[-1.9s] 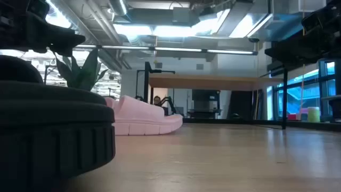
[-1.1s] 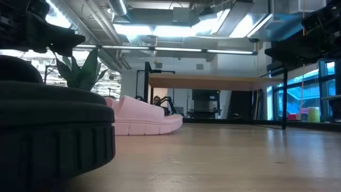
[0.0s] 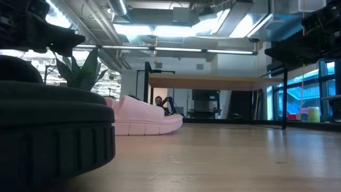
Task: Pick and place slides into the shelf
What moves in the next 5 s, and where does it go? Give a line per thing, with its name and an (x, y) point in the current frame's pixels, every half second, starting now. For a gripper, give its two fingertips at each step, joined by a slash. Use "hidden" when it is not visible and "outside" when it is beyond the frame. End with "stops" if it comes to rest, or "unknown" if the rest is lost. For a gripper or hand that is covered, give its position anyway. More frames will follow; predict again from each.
robot's left gripper: (85, 39)/(75, 35) (85, 39)/(75, 35) (85, 39)/(75, 35) (85, 39)/(75, 35) (85, 39)/(75, 35) (84, 29)/(74, 24) (84, 27)/(68, 15) (87, 4)/(71, 3) (111, 52)/(101, 61) (112, 84)/(100, 96) (112, 96)/(104, 107)

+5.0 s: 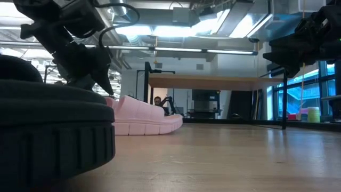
pink slide sandal: (96, 115) (96, 115) (96, 108) (76, 43) (156, 1) (175, 5) (189, 23) (190, 38) (188, 53) (186, 68) (189, 68)
robot's left gripper: (112, 96)/(104, 107) (109, 103)/(107, 105) (112, 94)/(112, 94) (97, 49)/(97, 49) outside (176, 1)/(176, 1) (186, 16)/(186, 16) (183, 43)/(183, 43) (180, 60)/(180, 60) (182, 65)/(183, 66) (186, 66)/(187, 68)

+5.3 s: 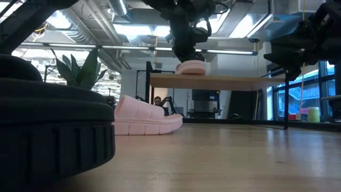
robot's left gripper: (186, 66)/(187, 68) (185, 64)/(189, 70) (186, 60)/(191, 67) (199, 47)/(204, 49) outside outside (151, 2)/outside (145, 42)/(130, 48) (130, 90)/(115, 102) (137, 94)/(124, 105) (143, 95)/(129, 106)

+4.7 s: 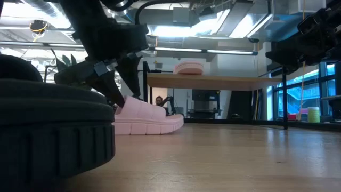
pink slide sandal: (134, 118) (135, 118) (140, 118) (162, 50) (185, 6) (202, 8) (208, 26) (214, 44) (217, 56) (219, 61) (220, 66)
robot's left gripper: (138, 97)/(124, 107) (136, 104)/(124, 113) (138, 107)/(137, 107) (153, 54)/(152, 54) outside outside (205, 23)/(205, 23) (206, 38)/(206, 38) (208, 51)/(208, 51) (209, 63)/(209, 63) (212, 60)/(214, 61)

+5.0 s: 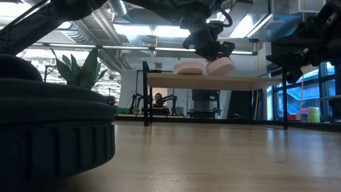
robot's left gripper: (212, 60)/(214, 61) (215, 61)/(217, 61) (213, 60)/(219, 62) (215, 62)/(222, 63) (212, 67)/(219, 69) (212, 69)/(219, 71) (213, 69)/(220, 71) (213, 62)/(220, 63) (208, 43)/(213, 44) outside outside
robot's right gripper: (274, 44)/(267, 58) (274, 44)/(267, 58) (274, 44)/(267, 58) (274, 44)/(267, 58) (274, 43)/(267, 58) (274, 43)/(267, 58) (274, 43)/(267, 58) (274, 43)/(267, 58) (275, 43)/(267, 57) (282, 33)/(270, 46) (282, 15)/(271, 28)

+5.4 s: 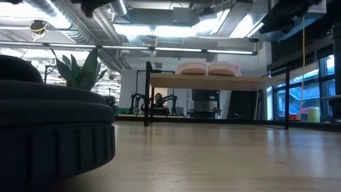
pink slide sandal: (224, 69) (224, 69) (224, 69) (223, 69) (221, 69) (220, 69) stops
robot's left gripper: outside (115, 10)/(113, 2) (115, 14)/(112, 6) (114, 16)/(112, 8) (114, 17)/(112, 9) (114, 17)/(112, 9) (114, 17)/(112, 9) (114, 17)/(112, 9) (114, 19)/(112, 12) (113, 22)/(111, 16) (113, 22)/(111, 16)
robot's right gripper: (262, 23)/(260, 32) (255, 43)/(256, 46) (245, 69)/(247, 69) (244, 84)/(245, 83) (233, 83)/(235, 81) (229, 82)/(231, 81) (225, 81)/(228, 81) (225, 54)/(228, 55) outside/(239, 5) outside outside

